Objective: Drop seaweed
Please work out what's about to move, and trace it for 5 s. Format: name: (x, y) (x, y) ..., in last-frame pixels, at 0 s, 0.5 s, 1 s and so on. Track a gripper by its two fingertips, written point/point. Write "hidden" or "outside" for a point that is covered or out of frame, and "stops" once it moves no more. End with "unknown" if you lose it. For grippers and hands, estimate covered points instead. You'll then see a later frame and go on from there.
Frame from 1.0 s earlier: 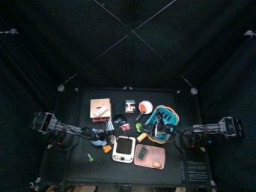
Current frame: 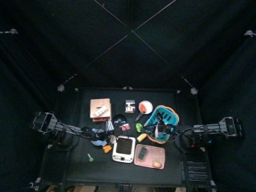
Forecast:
pink seaweed snack packet: (125, 127) (125, 127) (125, 127) (125, 127) (125, 126) (129, 129) (133, 131) (136, 132) (138, 133) (140, 133) (140, 134)
left gripper: (125, 127)/(124, 125) (125, 127)/(124, 125) (125, 127)/(124, 125) (124, 127)/(124, 125) (124, 126)/(124, 125) (129, 129)/(128, 127) (133, 132)/(133, 130) (136, 133)/(136, 131) (138, 134)/(138, 132) (139, 135)/(139, 133) (140, 135)/(140, 133)
right gripper: (142, 127)/(141, 131) (145, 126)/(143, 131) (148, 124)/(145, 130) (151, 123)/(147, 130) (152, 123)/(147, 130) (150, 124)/(147, 132) (148, 125)/(147, 134) (146, 126)/(146, 136) (145, 127)/(145, 137) (144, 128)/(144, 138) (142, 129)/(143, 139)

